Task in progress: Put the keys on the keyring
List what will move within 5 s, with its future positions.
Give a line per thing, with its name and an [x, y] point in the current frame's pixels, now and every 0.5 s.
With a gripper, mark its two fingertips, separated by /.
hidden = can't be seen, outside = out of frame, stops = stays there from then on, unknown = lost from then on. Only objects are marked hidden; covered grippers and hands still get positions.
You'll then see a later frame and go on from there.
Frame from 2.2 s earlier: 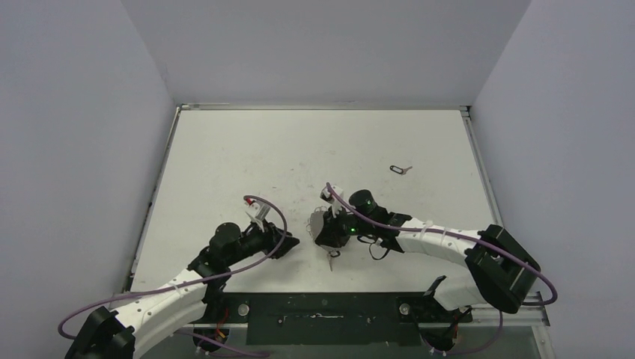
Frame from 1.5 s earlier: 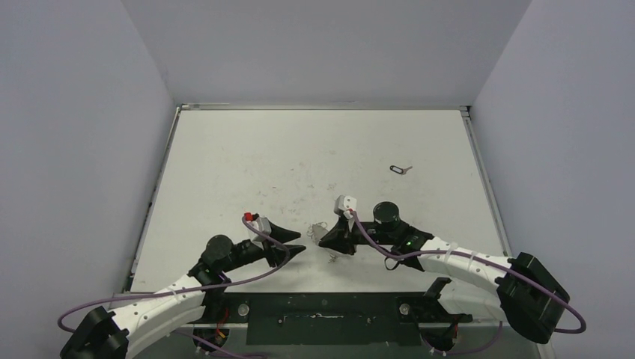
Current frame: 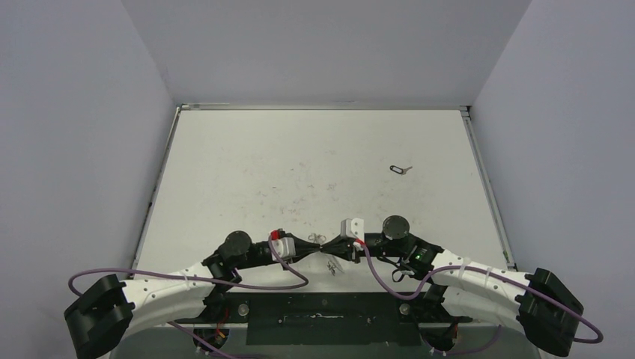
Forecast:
small key with dark tag: [331, 268] [327, 268] [321, 268] [311, 265] [306, 264] [311, 265] [318, 262] [316, 263] [320, 265] [326, 260] [325, 263]
robot's left gripper: [321, 245]/[321, 248] [318, 243]/[319, 246] [316, 240]/[316, 242] [312, 238]/[313, 240] [310, 240]/[311, 242] [310, 239]/[310, 241] [299, 236]/[303, 245] [308, 239]/[312, 248] [310, 233]/[314, 243] stops
robot's right gripper: [320, 250]/[320, 247] [324, 248]/[328, 228] [324, 244]/[327, 230] [317, 241]/[319, 230] [312, 242]/[314, 234] [310, 241]/[311, 239] [320, 235]/[320, 233] [317, 235]/[318, 233] stops

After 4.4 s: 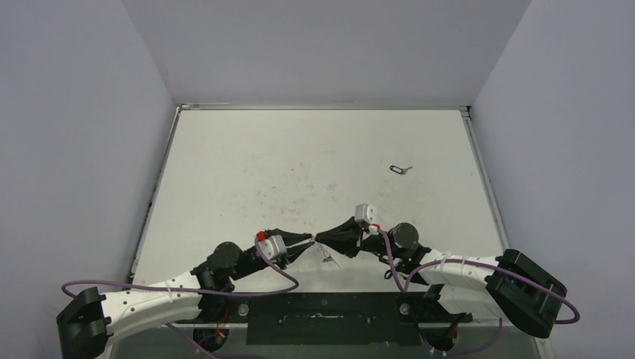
large metal keyring: [323, 251] [320, 253] [320, 253] [320, 252] [319, 249] [316, 245] [311, 249] [311, 252] stops
small key with dark tag: [326, 260] [325, 262] [329, 262] [329, 263] [325, 263] [315, 262] [305, 264] [302, 264] [301, 263] [303, 264] [309, 267]
robot's left gripper: [312, 235]/[315, 241] [314, 235]/[316, 241] [315, 238]/[316, 240] [314, 238]/[316, 241] [314, 237]/[315, 239] [314, 234]/[315, 236] [309, 239]/[309, 241] [308, 241]/[308, 243] [308, 241]/[309, 243] [308, 241]/[309, 243] [297, 236]/[303, 249]

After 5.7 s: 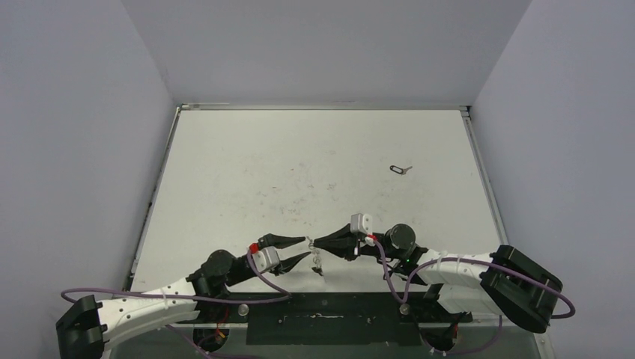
robot's left gripper: [306, 238]/[311, 250] [311, 243]/[312, 247] [312, 245]/[312, 247] [312, 243]/[313, 245] [309, 243]/[309, 245] [306, 244]/[306, 246] [306, 243]/[306, 246] [307, 244]/[307, 246] [304, 236]/[305, 246] [293, 239]/[298, 250] [304, 243]/[307, 252]

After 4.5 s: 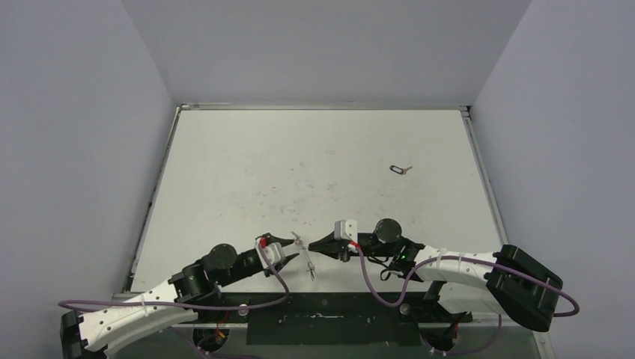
robot's left gripper: [294, 241]/[299, 252] [304, 243]/[307, 252] stops
robot's right gripper: [308, 248]/[308, 245] [308, 247]/[308, 245] [308, 247]/[308, 245] [307, 254]/[309, 234] [313, 241]/[324, 207] [348, 183]/[378, 176] [384, 180]/[413, 183] [393, 174]/[407, 176] [395, 169]/[404, 170] [399, 172]/[405, 173] [402, 172]/[404, 172]

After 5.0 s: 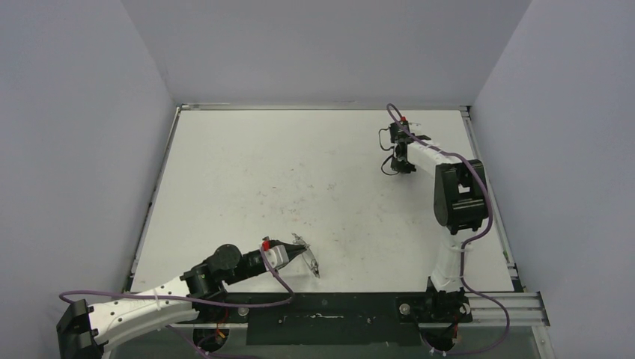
large metal keyring: [306, 254] [304, 255] [303, 255] [302, 256] [283, 252] [294, 254] [289, 258] [294, 257] stops
small key with dark tag: [316, 270] [315, 270] [315, 271] [315, 272] [290, 265] [293, 267] [286, 270] [294, 270] stops
silver key with black tag: hidden hidden hidden [357, 219] [344, 223] [341, 229] [334, 239] [322, 249] [318, 255] stops
robot's left gripper: [306, 246]/[307, 248] [305, 247]/[306, 249] [304, 248]/[304, 250] [302, 250]/[303, 252] [282, 238]/[282, 241] [300, 239]/[301, 241] [308, 249]/[308, 251] stops
robot's right gripper: [402, 172]/[404, 172] [387, 175]/[389, 175] [374, 203]/[376, 202] [358, 214]/[359, 213] [344, 219]/[345, 218] [342, 223]/[343, 222] [334, 236]/[335, 235] [320, 250]/[320, 249] [318, 253]/[318, 251] [315, 250]/[316, 248] [317, 247]/[318, 245]

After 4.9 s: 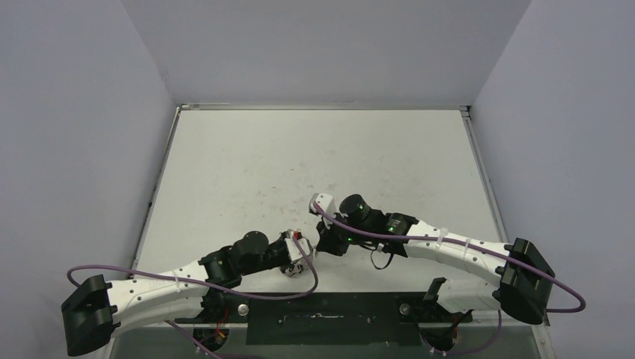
large metal keyring: [296, 257] [296, 257] [298, 254] [300, 255] [302, 256] [302, 257] [304, 259] [309, 262] stops
small key with dark tag: [296, 270] [296, 270] [295, 271] [296, 274] [295, 276] [295, 277] [297, 278] [305, 279] stops
silver key with black tag: [317, 251] [316, 253] [310, 255] [310, 259] [312, 261] [313, 262] [312, 266] [311, 277] stops
robot's right gripper: [317, 247]/[318, 246] [316, 249]/[321, 240] [318, 253]/[325, 230] [315, 257]/[315, 239] [315, 259]/[314, 246] [311, 258]/[311, 255] [315, 255]/[315, 253] [329, 259]/[329, 257] [327, 259]/[327, 257] stops

